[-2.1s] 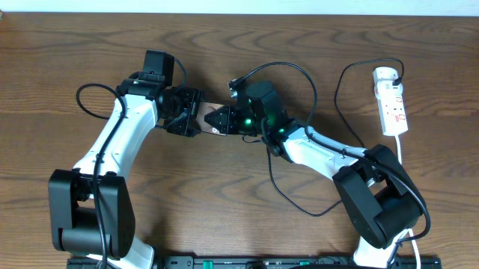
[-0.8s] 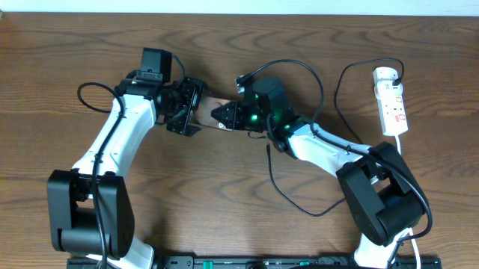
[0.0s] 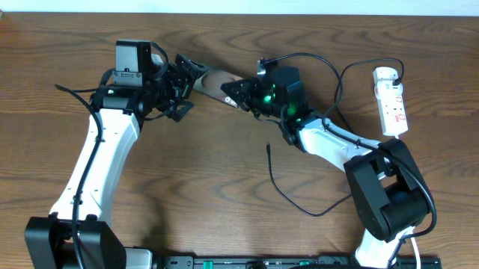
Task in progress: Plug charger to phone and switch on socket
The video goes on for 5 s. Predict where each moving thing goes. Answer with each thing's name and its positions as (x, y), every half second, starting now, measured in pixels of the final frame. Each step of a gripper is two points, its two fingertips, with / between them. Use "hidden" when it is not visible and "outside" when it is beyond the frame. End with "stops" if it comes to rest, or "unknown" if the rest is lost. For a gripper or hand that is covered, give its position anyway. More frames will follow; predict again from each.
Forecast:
Galaxy smartphone: (219, 87) (216, 69) (210, 68) (208, 62) (206, 58) (201, 56) (197, 54) (195, 52) stops
robot's left gripper: (193, 100)/(207, 69) (192, 85)/(207, 57) (191, 63)/(207, 37) (192, 51)/(207, 27) (195, 49)/(207, 32) (199, 46)/(205, 37) (199, 44)/(203, 38) (199, 41)/(202, 37) stops
robot's right gripper: (223, 87)/(223, 87) (218, 70)/(219, 70) (208, 67)/(208, 68) (210, 62)/(210, 62) (209, 58)/(209, 58) (208, 58)/(208, 58) (204, 58)/(204, 59) (204, 57)/(204, 58) (202, 58)/(201, 59) stops

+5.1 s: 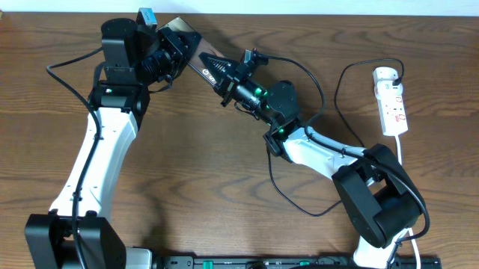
Galaxy smartphone: (192, 52) (192, 52) (192, 52) (191, 52) (181, 51) (154, 51) (147, 61) (149, 66) (156, 68) stops
robot's left gripper: (198, 39)/(199, 37) (198, 39)/(199, 37) (199, 38)/(199, 37) (198, 38)/(199, 37) (188, 36)/(188, 35) (146, 37)/(146, 36) (137, 44)/(137, 44) (158, 54)/(158, 53) (163, 54)/(163, 54) stops
robot's right gripper: (201, 59)/(200, 59) (201, 59)/(200, 59) (200, 60)/(198, 64) (193, 62)/(190, 73) (195, 54)/(188, 81) (197, 60)/(196, 85) (206, 72)/(217, 89) (213, 93)/(239, 102) (248, 116)/(282, 118) (252, 136)/(282, 137) (248, 144)/(282, 147)

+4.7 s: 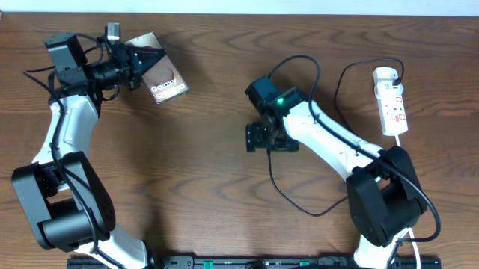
robot's right gripper: (253, 147)/(281, 148) (247, 143)/(281, 146) (251, 159)/(278, 161) (255, 153)/(276, 156) (261, 153)/(275, 155) (264, 156)/(270, 157) (263, 155)/(270, 156) (265, 155)/(269, 155) (268, 155)/(268, 155) (268, 155)/(268, 155) (267, 148)/(267, 148)

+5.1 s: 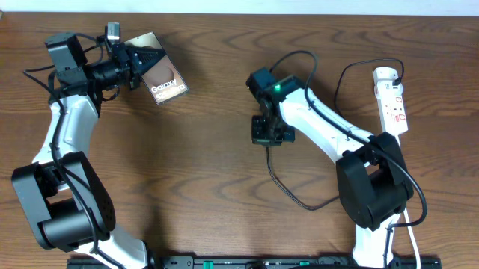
Galaxy smartphone: (156, 68) (154, 68) (152, 65) (148, 56) (147, 51) (147, 51) (158, 52) (161, 52) (161, 53) (161, 54) (167, 53)
black charger cable: (337, 144) (321, 135) (307, 128) (298, 121) (292, 116) (291, 119) (290, 118) stops
robot's left gripper: (163, 54)/(163, 54) (163, 54)/(163, 54) (160, 53)/(160, 53) (156, 38)/(156, 37) (156, 36)/(156, 36) (156, 36)/(156, 36) (167, 37)/(167, 37) (171, 38)/(171, 37) (171, 39)/(171, 38) (172, 40)/(172, 39) (178, 38)/(178, 38)
robot's right gripper: (266, 144)/(266, 144) (232, 123)/(232, 123) (207, 127)/(207, 127) (198, 119)/(198, 119) (187, 107)/(187, 107) (189, 117)/(189, 117) (187, 116)/(187, 116) (186, 111)/(186, 111) (189, 108)/(189, 108) stops

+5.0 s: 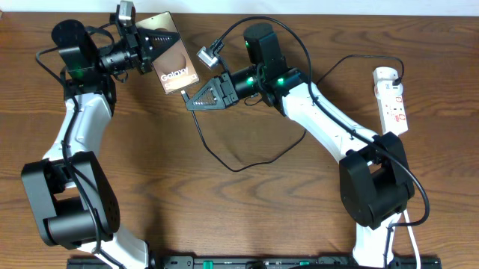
robot's right gripper: (188, 106)/(188, 106) (188, 106)/(188, 106) (189, 105)/(189, 105) (189, 104)/(189, 104) (189, 104)/(189, 104) (189, 103)/(189, 103) (188, 100)/(188, 100) (188, 100)/(188, 100) (188, 99)/(188, 99) (188, 98)/(188, 98) (190, 94)/(190, 94)

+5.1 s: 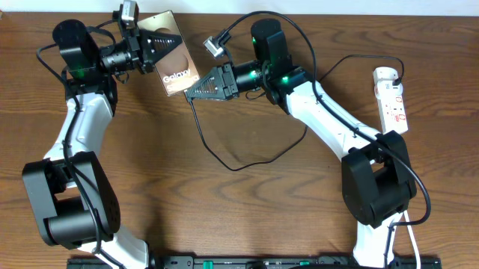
Galaxy smartphone: (169, 53) (169, 54) (168, 53) (156, 60) (160, 80) (165, 100) (167, 113) (168, 119) (172, 124) stops
black charger cable: (291, 114) (291, 114) (291, 114) (288, 115) (290, 122) (293, 130) (295, 136) (295, 138) (298, 140) stops
robot's left gripper: (181, 41)/(181, 41) (181, 42)/(181, 41) (181, 41)/(180, 41) (161, 46)/(161, 45) (168, 71)/(168, 70) (169, 90)/(169, 90) (173, 105)/(173, 105) (168, 112)/(169, 111) (175, 121)/(175, 120) stops
robot's right gripper: (189, 93)/(191, 94) (187, 91)/(193, 94) (193, 85)/(199, 89) (204, 76)/(209, 82) (209, 92)/(226, 102) (238, 103)/(269, 110) (243, 106)/(276, 111) stops

